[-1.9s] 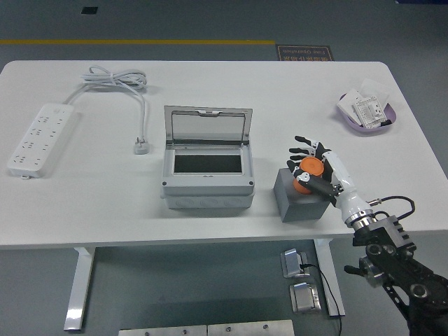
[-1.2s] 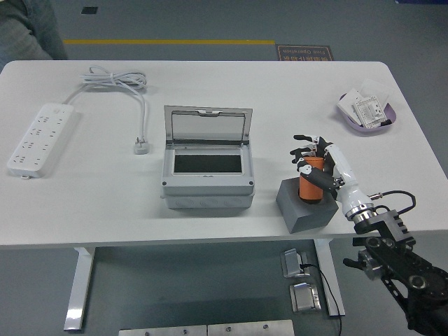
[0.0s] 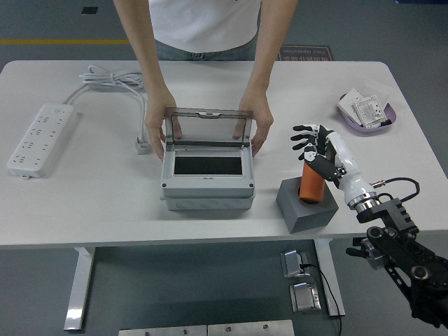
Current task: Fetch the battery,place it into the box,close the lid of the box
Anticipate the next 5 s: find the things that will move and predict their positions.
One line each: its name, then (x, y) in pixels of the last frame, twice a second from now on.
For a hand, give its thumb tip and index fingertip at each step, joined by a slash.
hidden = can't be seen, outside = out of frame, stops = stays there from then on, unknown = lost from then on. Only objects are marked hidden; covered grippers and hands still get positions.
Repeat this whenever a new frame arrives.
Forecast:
robot hand: (305, 148)/(293, 128) (314, 142)/(300, 125) (309, 128)/(318, 105) (326, 123)/(334, 102) (330, 134)/(337, 114) (334, 130)/(341, 111) (335, 131)/(342, 112) (328, 140)/(334, 119) (313, 160)/(317, 136) (299, 170)/(302, 149) (291, 177)/(298, 152)
human hand on the right: (237, 136)/(253, 155) (237, 137)/(253, 154) (237, 137)/(253, 154) (237, 130)/(255, 157) (300, 172)/(327, 173) (302, 181)/(335, 179) (268, 134)/(288, 148) (238, 135)/(258, 151) (232, 135)/(252, 152) stops

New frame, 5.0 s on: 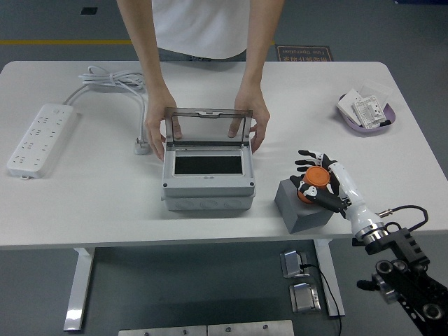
orange cylindrical battery: (314, 185) (315, 184) (317, 183) (321, 180) (317, 172) (280, 147) (239, 143) (214, 150) (209, 150) (218, 156) (227, 164)
gray block with round socket: (305, 203) (306, 203) (309, 204) (313, 204) stops
robot hand: (291, 177)/(298, 152) (295, 175)/(299, 151) (300, 170)/(298, 154) (303, 163)/(298, 153) (299, 154)/(292, 145) (258, 140)/(251, 133) (214, 144)/(207, 135) (190, 153)/(183, 143) (185, 152)/(176, 143) (180, 159)/(174, 142) (176, 149)/(175, 124)

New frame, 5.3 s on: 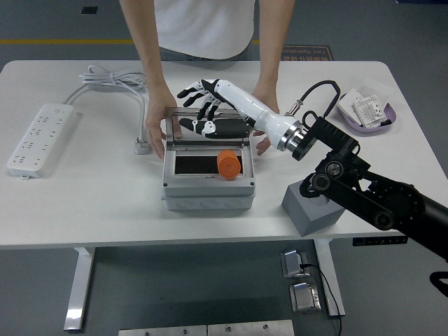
orange cylindrical battery: (228, 164) (206, 163) (202, 164) stops
transparent box lid: (209, 127) (209, 127) (209, 127) (209, 127) (209, 128) (208, 136) (208, 144) (207, 157) (206, 165) stops
robot hand: (180, 121)/(178, 96) (184, 85)/(183, 60) (197, 87)/(199, 66) (193, 104)/(195, 88) (193, 121)/(195, 104) (193, 144)/(193, 122) (195, 162)/(194, 139) (198, 170)/(199, 148) (219, 162)/(221, 141) (276, 131)/(279, 112) (340, 118)/(347, 100)
human hand on the left: (179, 137)/(165, 160) (179, 137)/(165, 160) (179, 137)/(165, 160) (179, 137)/(165, 160) (179, 137)/(165, 160) (178, 134)/(165, 160) (178, 136)/(164, 158) (174, 119)/(161, 148) (146, 87)/(143, 111) (110, 58)/(118, 68) outside
human hand on the right: (253, 134)/(258, 154) (219, 157)/(209, 172) (245, 116)/(252, 146) (237, 136)/(252, 148) (237, 136)/(252, 148) (240, 126)/(258, 139) (242, 127)/(259, 138) (239, 131)/(258, 139) (237, 133)/(256, 139) outside outside

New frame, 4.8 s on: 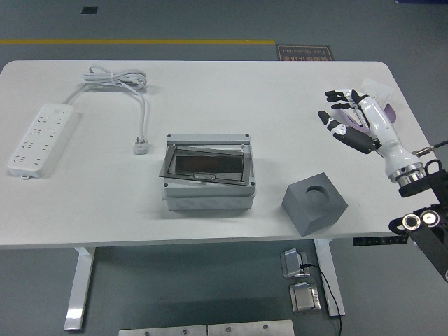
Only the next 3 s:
gray block with round socket: (314, 204) (314, 204) (314, 204) (314, 204) (314, 204) (307, 201) (304, 199)
robot hand: (320, 113)/(325, 94) (370, 125)/(379, 110) (361, 187)/(370, 185) (340, 202)/(348, 201) (323, 201)/(323, 206) (312, 196)/(311, 201) (306, 187)/(307, 192)

